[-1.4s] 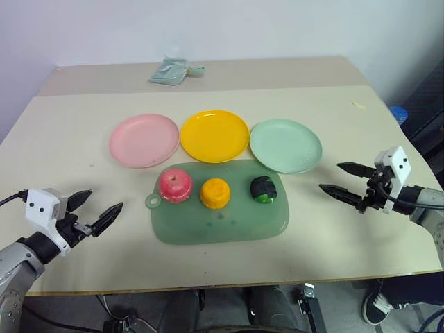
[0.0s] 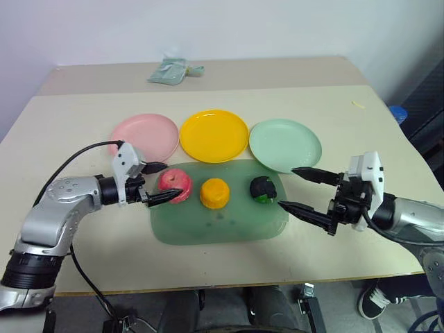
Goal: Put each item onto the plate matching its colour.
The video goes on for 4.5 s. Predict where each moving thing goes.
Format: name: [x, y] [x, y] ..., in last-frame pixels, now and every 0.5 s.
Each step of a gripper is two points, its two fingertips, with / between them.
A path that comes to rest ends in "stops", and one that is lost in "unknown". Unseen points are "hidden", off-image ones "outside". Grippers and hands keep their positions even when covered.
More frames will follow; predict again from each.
pink round cake: [176, 185] [165, 172] [152, 154] [139, 136] stops
yellow round cake: [215, 193] [215, 193] [215, 193] [215, 193] [217, 177] [220, 158] [223, 138] stops
black and green cake: [263, 189] hidden hidden hidden hidden hidden [263, 189] [262, 179] [276, 157] [286, 145]
left gripper: [168, 165]/[183, 190] [148, 155]/[167, 179] [119, 139]/[145, 159] [91, 123]/[122, 139] [125, 162]/[149, 185] [148, 183]/[169, 210] [170, 205]/[188, 234] [178, 198]/[196, 229] [180, 195]/[198, 224] [177, 191]/[196, 219]
right gripper: [291, 170]/[277, 202] [268, 171]/[253, 203] [247, 170]/[231, 201] [225, 169]/[210, 198] [234, 163]/[218, 191] [247, 152]/[233, 179] [261, 140]/[248, 166] [265, 163]/[254, 181] [274, 148]/[265, 158] [297, 128]/[275, 142]

